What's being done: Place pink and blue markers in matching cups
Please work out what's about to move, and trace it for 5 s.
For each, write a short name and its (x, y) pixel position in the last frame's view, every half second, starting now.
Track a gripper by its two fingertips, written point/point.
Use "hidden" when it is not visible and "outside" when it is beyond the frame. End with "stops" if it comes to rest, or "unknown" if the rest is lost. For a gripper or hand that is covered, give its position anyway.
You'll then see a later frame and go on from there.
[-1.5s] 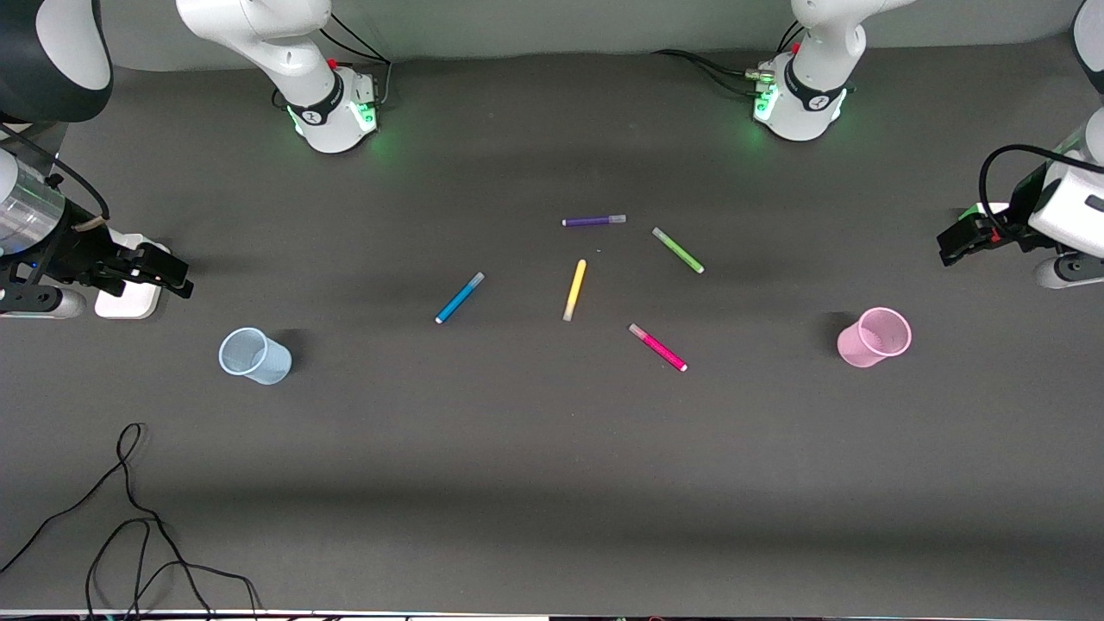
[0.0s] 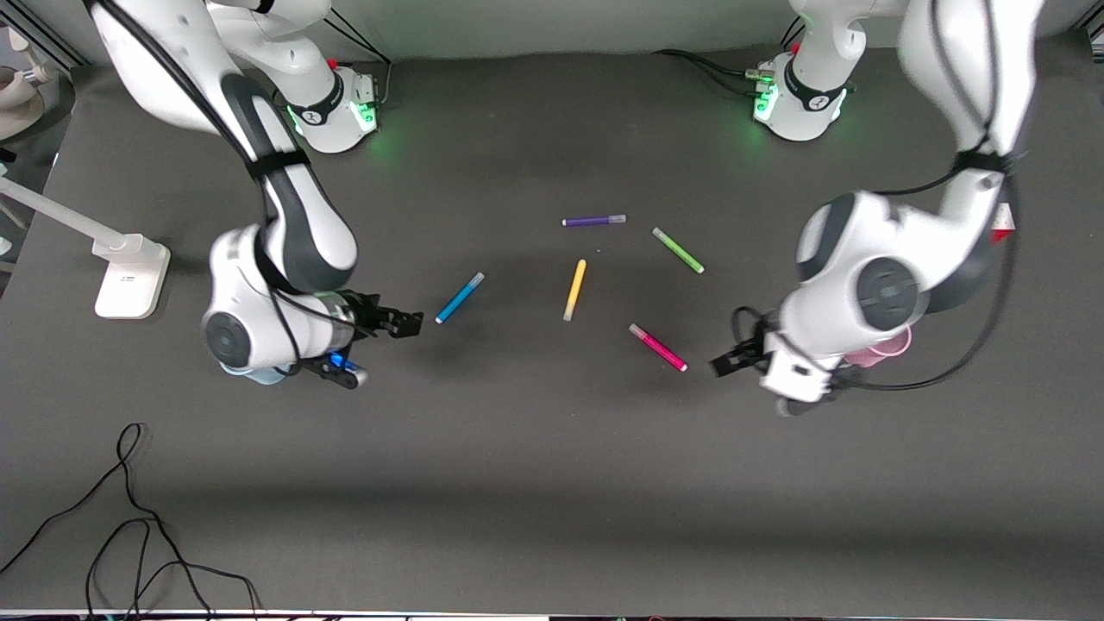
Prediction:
blue marker: (459, 298) (459, 298) (459, 298) (453, 300) (365, 320) (232, 341) (239, 351) (245, 360) (248, 355) stops
pink marker: (657, 347) hidden hidden hidden hidden hidden hidden (926, 361) (922, 349) (916, 334) (903, 330)
robot's left gripper: (718, 366)/(764, 343) (655, 361)/(692, 332) (629, 347)/(662, 316) (627, 348)/(657, 320) (633, 342)/(647, 329) (660, 346)/(666, 340) (765, 355)/(772, 347) (889, 342)/(895, 334) (908, 334)/(913, 326) (903, 321)/(907, 314) (884, 318)/(886, 310)
robot's right gripper: (380, 299)/(421, 315) (424, 307)/(456, 328) (440, 312)/(453, 322) (443, 319)/(449, 323) (338, 338)/(346, 342) (193, 363)/(203, 364) (193, 379)/(202, 379) (210, 369)/(223, 369) (179, 357)/(226, 354) (131, 329)/(189, 326) (111, 307)/(170, 302)

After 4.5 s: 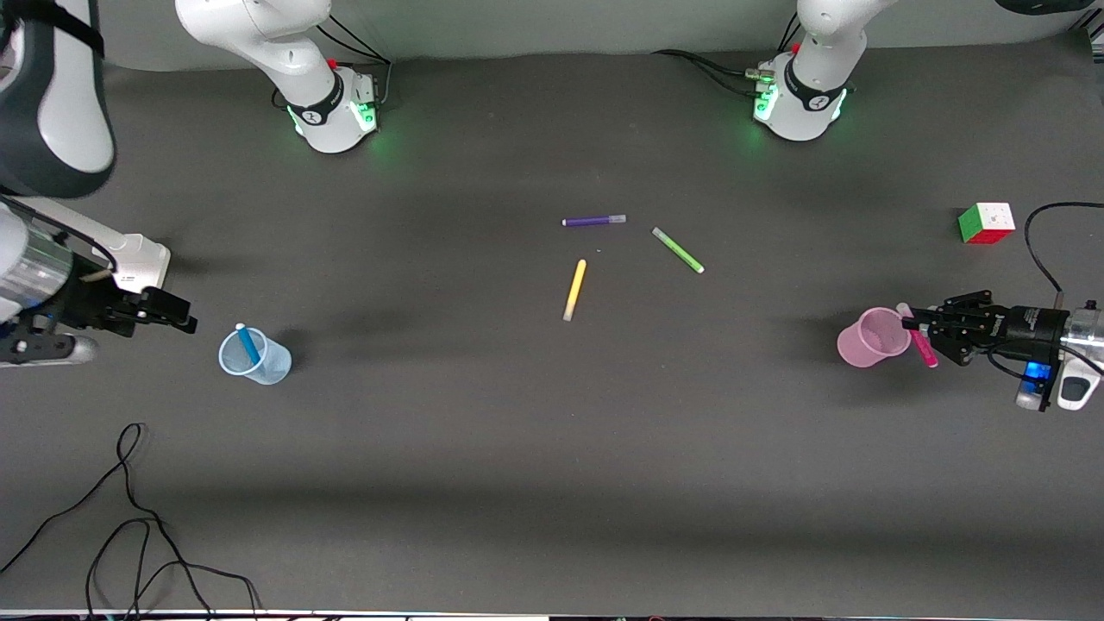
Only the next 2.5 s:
pink marker: (918, 335) (904, 331) (891, 327) (877, 323) (874, 329) (871, 336)
robot's left gripper: (904, 322)/(908, 315) (886, 319)/(889, 311) (880, 307)/(881, 300) (879, 305)/(880, 296) (904, 326)/(910, 293) (932, 320)/(975, 297)
robot's right gripper: (136, 331)/(193, 328) (110, 308)/(169, 303) (128, 288)/(190, 287) stops

